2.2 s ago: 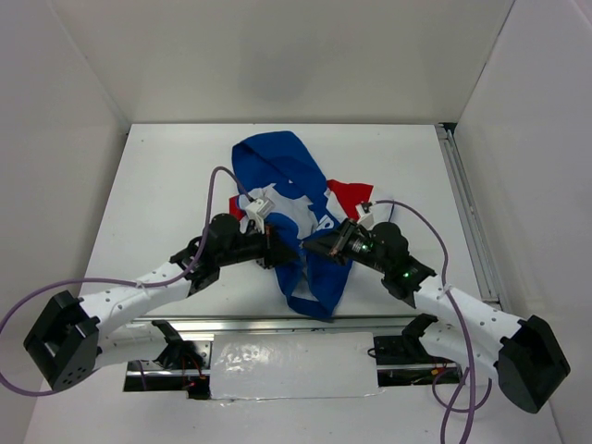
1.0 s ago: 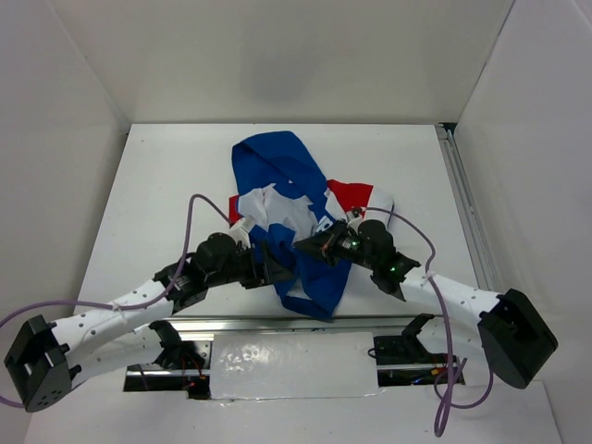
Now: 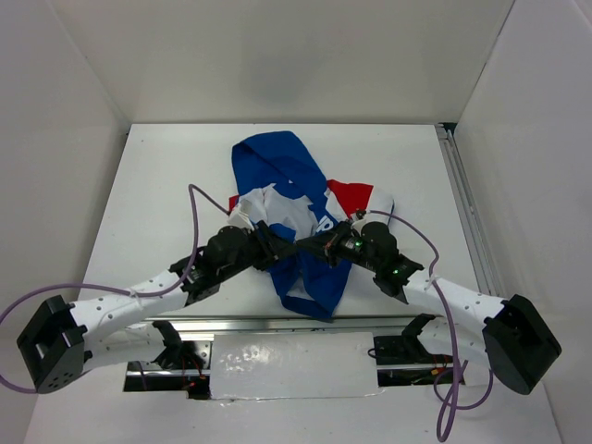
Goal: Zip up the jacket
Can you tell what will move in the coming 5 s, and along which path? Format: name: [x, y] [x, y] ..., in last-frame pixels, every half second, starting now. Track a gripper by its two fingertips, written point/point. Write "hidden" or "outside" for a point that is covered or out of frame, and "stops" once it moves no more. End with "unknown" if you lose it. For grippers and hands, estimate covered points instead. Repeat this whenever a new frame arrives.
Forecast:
blue, red and white hooded jacket: [299, 219] [299, 219] [299, 219] [299, 219] [299, 219] [299, 219] [299, 219] [299, 219] [297, 221] [296, 224] [292, 231]
robot's left gripper: [291, 250]/[298, 246] [293, 250]/[297, 248] [291, 252]/[296, 249] [294, 253]/[300, 249] [288, 253]/[294, 247] [287, 248]/[294, 244] [289, 245]/[293, 243] [292, 239]/[292, 239] [282, 266]/[282, 266] [261, 286]/[261, 286] [255, 315]/[255, 315]
robot's right gripper: [298, 242]/[298, 242] [299, 241]/[299, 241] [298, 242]/[298, 242] [297, 242]/[297, 242] [297, 242]/[297, 242] [296, 243]/[296, 243] [295, 242]/[295, 242] [298, 239]/[298, 239] [308, 224]/[308, 224] [340, 149]/[340, 149] [291, 212]/[298, 211]

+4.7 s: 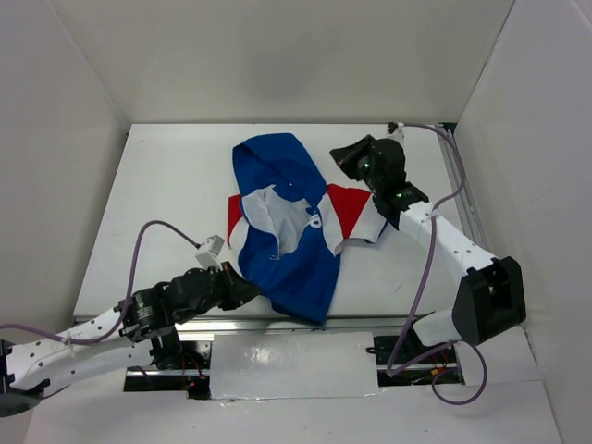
blue, red and white hooded jacket: [296, 225] [291, 235] stops
robot's left gripper: [261, 289]/[261, 289] [250, 323]/[250, 323] [244, 332]/[244, 332] [245, 330]/[245, 330] [245, 331]/[245, 331] [245, 330]/[245, 330] [248, 324]/[248, 324] [250, 321]/[250, 321] [247, 326]/[247, 326] stops
robot's right gripper: [330, 155]/[330, 155] [278, 240]/[285, 235] [268, 293]/[274, 286] [256, 293]/[262, 285] [253, 297]/[260, 287] [258, 298]/[265, 290] [268, 281]/[268, 281] [273, 283]/[274, 283] [273, 287]/[275, 285] [267, 292]/[268, 290] [269, 283]/[269, 283]

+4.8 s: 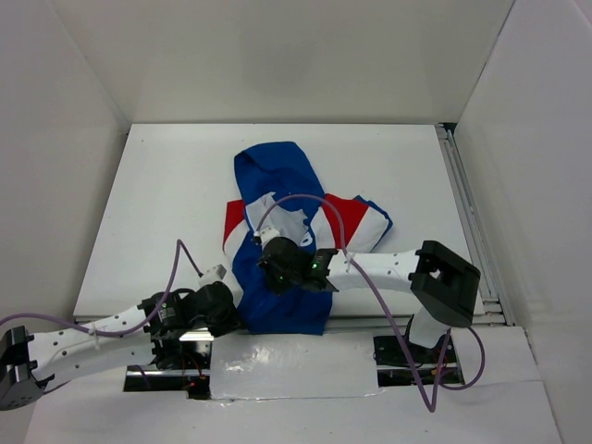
blue, red and white hooded jacket: [291, 237] [292, 236] [299, 236] [304, 244] [293, 256] [290, 259] [290, 260] [290, 260] [309, 190] [314, 123] [307, 196]
robot's left gripper: [246, 326]/[246, 326] [250, 318]/[250, 318] [253, 286]/[253, 286] [217, 250]/[217, 250] [218, 247]/[218, 247] [213, 297]/[213, 297] [211, 297]/[211, 297] [223, 289]/[223, 289] [241, 177]/[241, 177] [184, 84]/[184, 84] [206, 218]/[219, 205]
robot's right gripper: [268, 285]/[268, 285] [286, 258]/[286, 258] [326, 214]/[326, 214] [367, 141]/[367, 141] [372, 138]/[372, 138] [286, 220]/[300, 218] [321, 225]/[348, 229] [322, 268]/[346, 271] [351, 149]/[351, 149] [429, 33]/[429, 33] [369, 221]/[381, 229]

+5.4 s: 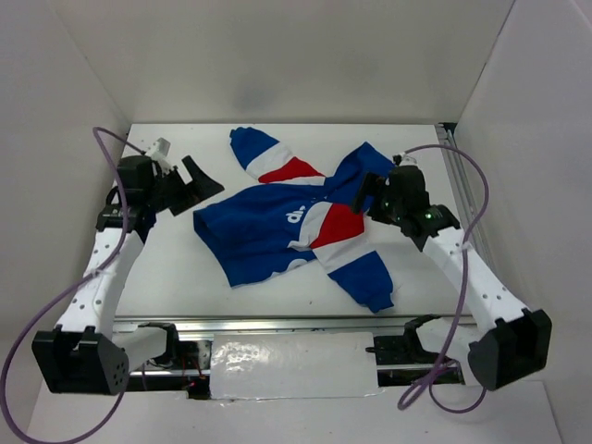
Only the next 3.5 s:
blue, red and white hooded jacket: [305, 220] [306, 220] [306, 220] [307, 207] [306, 132] [298, 183] [299, 228] [299, 228]
robot's left gripper: [202, 200]/[223, 188] [224, 285]/[248, 272] [226, 289]/[248, 277] [240, 267]/[240, 267] [220, 67]/[220, 67] [224, 218]/[224, 218] [226, 291]/[248, 280] [222, 269]/[247, 259]
robot's right gripper: [352, 205]/[380, 214] [347, 263]/[376, 271] [352, 287]/[380, 298] [364, 283]/[364, 283] [399, 30]/[399, 30] [400, 159]/[400, 159] [395, 218]/[417, 239] [401, 209]/[424, 228]

